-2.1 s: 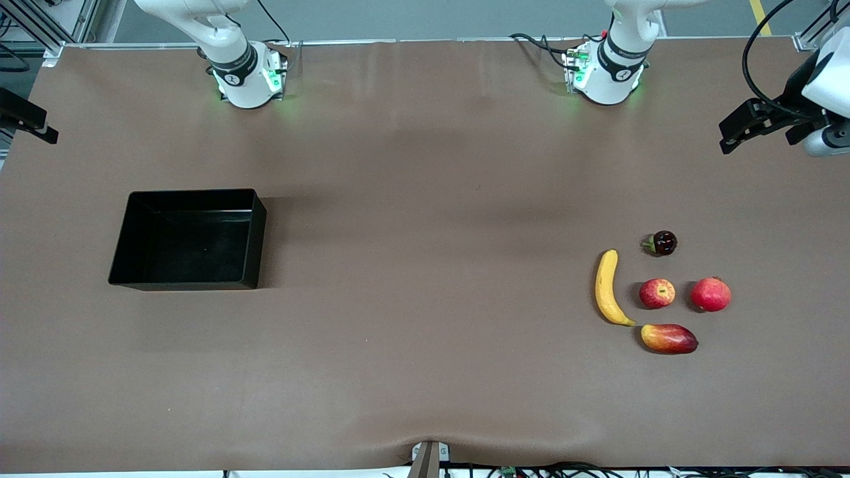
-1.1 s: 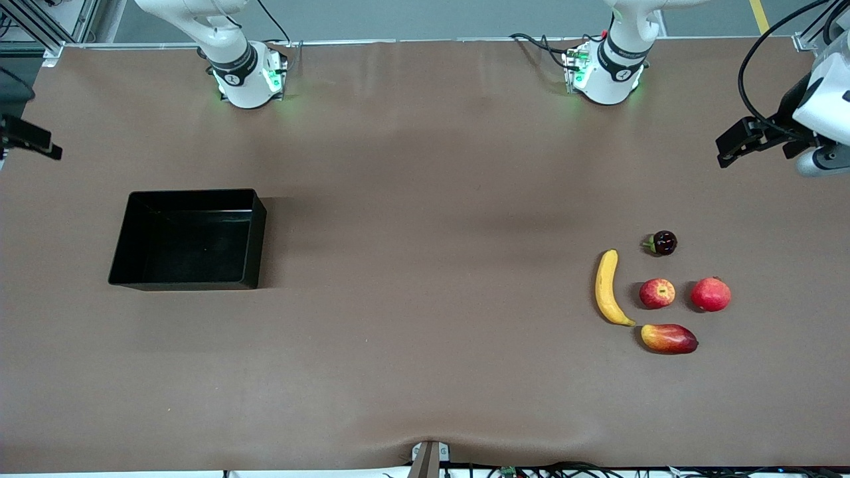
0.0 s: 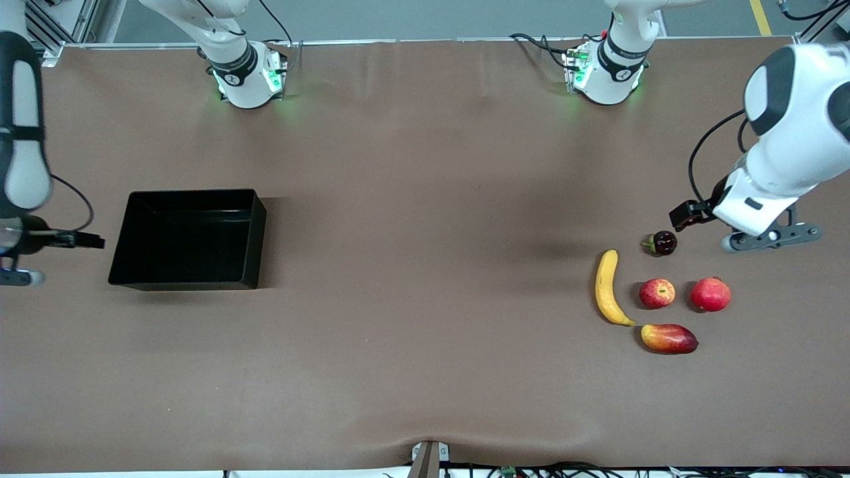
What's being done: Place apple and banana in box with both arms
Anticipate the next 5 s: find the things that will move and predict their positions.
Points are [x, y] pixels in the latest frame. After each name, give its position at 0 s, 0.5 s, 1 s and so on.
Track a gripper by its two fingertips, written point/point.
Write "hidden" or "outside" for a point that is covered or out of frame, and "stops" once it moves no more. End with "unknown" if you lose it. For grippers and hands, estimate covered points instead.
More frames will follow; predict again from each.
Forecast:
black box: [187, 239] [187, 239] [181, 239] [190, 235] [218, 231] [312, 231] [398, 232] [438, 234] stops
red apple: [656, 293] [656, 293] [656, 293] [656, 293] [656, 293] [655, 293] [643, 276] [615, 267] [597, 265] [580, 262] [545, 262]
robot's left gripper: [678, 228]/[726, 221] [658, 260]/[701, 256] [640, 281]/[680, 279] [648, 293]/[685, 289] [646, 296]/[678, 293] [641, 297]/[670, 295] [629, 279]/[661, 276] [601, 274]/[632, 267] [604, 277]/[634, 266] [572, 270]/[600, 256] [523, 271]/[547, 254]
robot's right gripper: [59, 241]/[99, 244] [97, 243]/[128, 242] [115, 241]/[119, 241] [121, 238]/[123, 238] [151, 234]/[153, 234] [243, 233]/[245, 232] [329, 234]/[331, 234] [374, 236]/[378, 236] [335, 235]/[366, 236] [195, 237]/[234, 238] [59, 221]/[112, 228]

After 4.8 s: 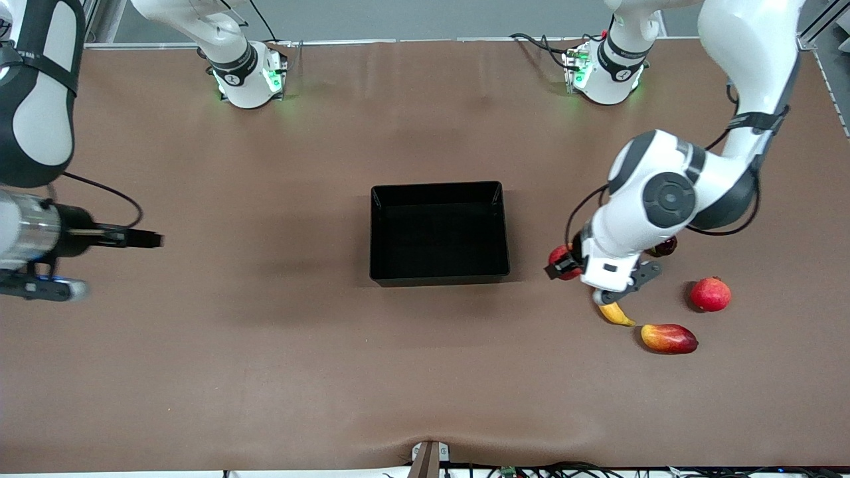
red apple: [566, 262] [525, 262] [501, 259] hidden hidden hidden hidden hidden [470, 219] stops
robot's left gripper: [553, 272]/[579, 256] [508, 272]/[531, 255] [492, 271]/[516, 255] [452, 240]/[477, 226] [456, 227]/[479, 212] [455, 219]/[478, 207] [457, 220]/[480, 208] [455, 231]/[485, 214] [479, 244]/[516, 222] [538, 240]/[581, 219] [644, 232]/[695, 218]
robot's right gripper: [113, 235]/[158, 240] [24, 183]/[80, 190] [14, 140]/[67, 147] [3, 136]/[59, 142] stops

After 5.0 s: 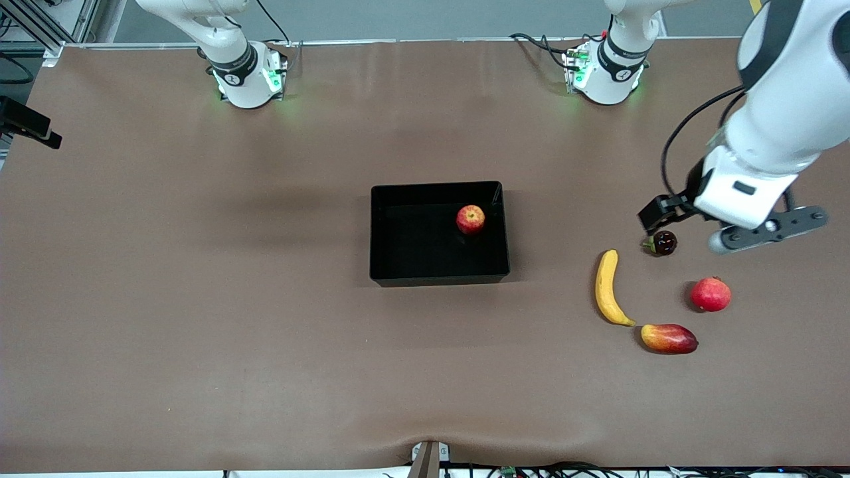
yellow banana: [610, 289] [610, 289] [610, 289] [610, 289] [610, 289] [610, 289] [610, 289] [610, 289] [609, 288] [595, 281] [576, 270]
robot's left gripper: [650, 230]/[702, 216] [714, 193]/[772, 185] [734, 152]/[793, 144] [733, 144]/[792, 137] [726, 148]/[784, 142] [711, 161]/[767, 156] [655, 240]/[701, 238] [608, 273]/[645, 272] [589, 284]/[616, 284] [590, 287]/[604, 287] [554, 266]/[570, 266]

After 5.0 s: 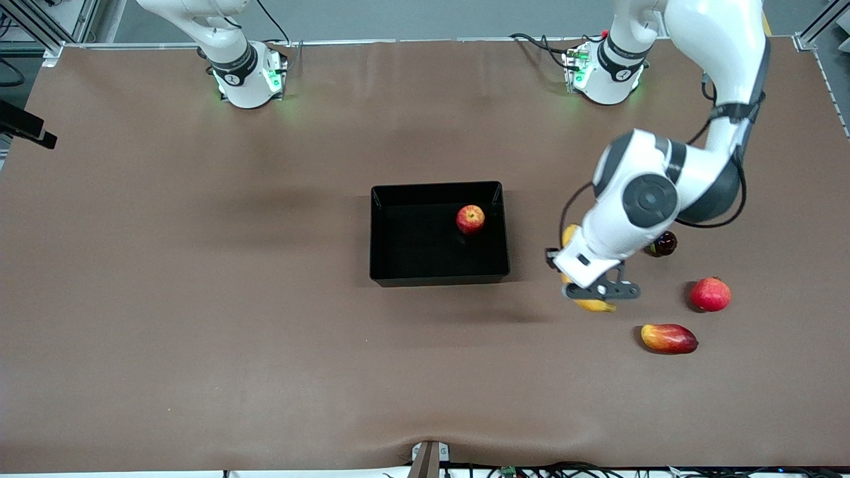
yellow banana: [580, 272] [516, 246] [475, 226] [446, 221] [422, 229] [420, 238] [418, 240] stops
robot's left gripper: [558, 268]/[575, 268] [489, 243]/[505, 241] [447, 228]/[463, 224] [419, 225]/[434, 220] [398, 232]/[412, 228] [398, 246]/[412, 242] [399, 242]/[412, 239] [395, 246]/[411, 243] [387, 265]/[423, 258] [437, 275]/[477, 260] [547, 253]/[592, 236]

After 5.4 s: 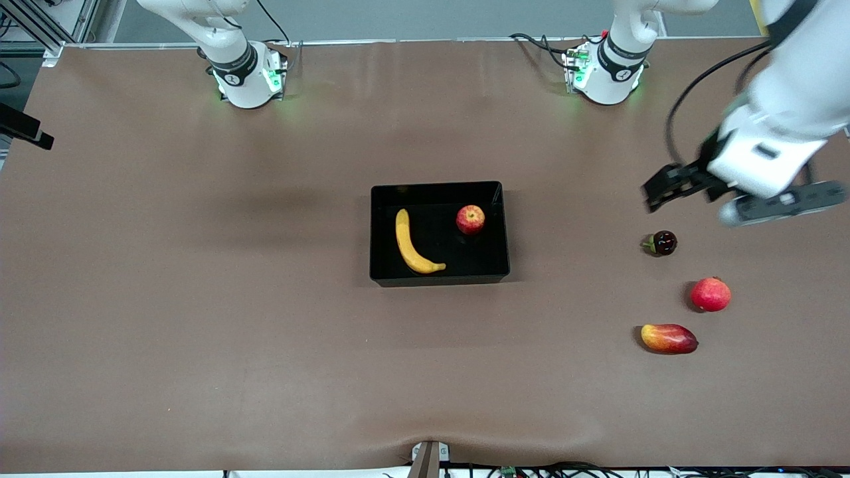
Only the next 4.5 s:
robot's left gripper: [651, 207]/[706, 198] [727, 170]/[788, 170] [731, 150]/[791, 151] [729, 141]/[789, 142] [734, 136]/[797, 137] [737, 135]/[800, 136] [753, 138]/[816, 136] stops

